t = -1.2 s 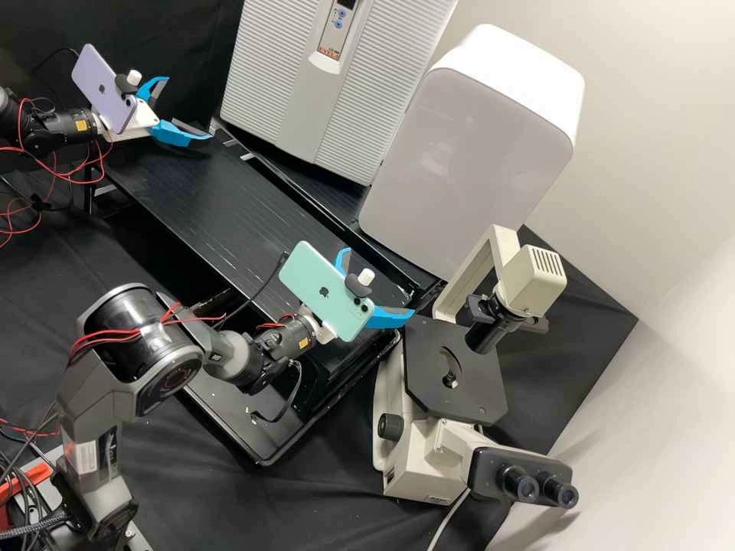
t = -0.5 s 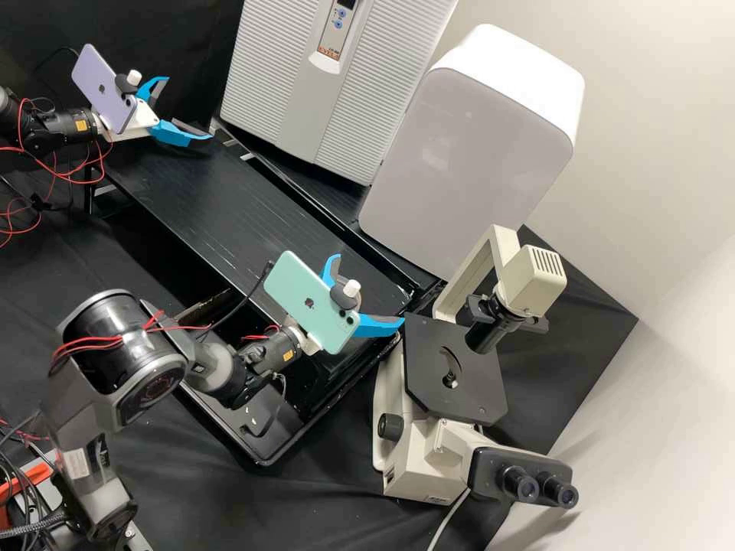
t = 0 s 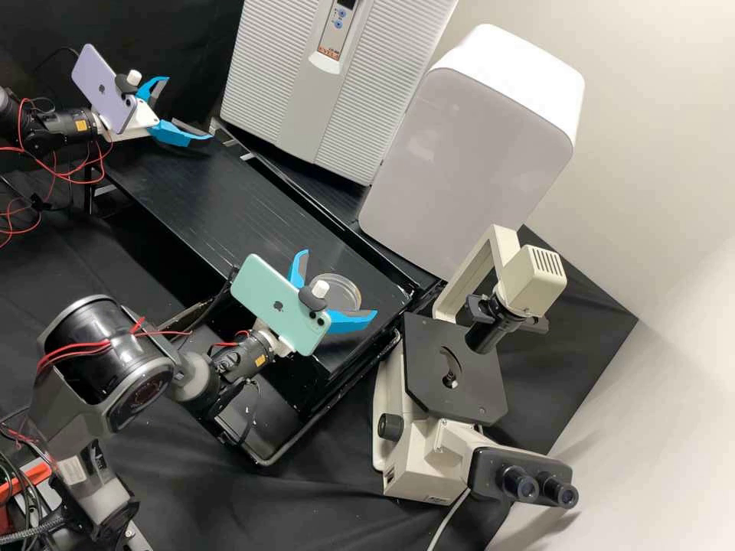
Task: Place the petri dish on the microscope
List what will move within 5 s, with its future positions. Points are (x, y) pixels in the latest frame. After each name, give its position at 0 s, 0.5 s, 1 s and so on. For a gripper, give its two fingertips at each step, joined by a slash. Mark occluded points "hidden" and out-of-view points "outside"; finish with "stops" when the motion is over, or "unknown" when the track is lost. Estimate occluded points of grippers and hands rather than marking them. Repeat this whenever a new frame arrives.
clear petri dish: (334, 296) (334, 296) (334, 296) (334, 294) (333, 290) (332, 289) (335, 291) (351, 303) (367, 314) (394, 332) (430, 343)
right gripper: (308, 250)/(377, 311) (297, 248)/(367, 307) (297, 256)/(365, 316) (298, 255)/(367, 312) (296, 254)/(369, 307) (306, 257)/(367, 303) (317, 262)/(371, 304) (335, 273)/(387, 317) (352, 283)/(403, 330) (381, 298)/(430, 349) (418, 310)/(465, 361)

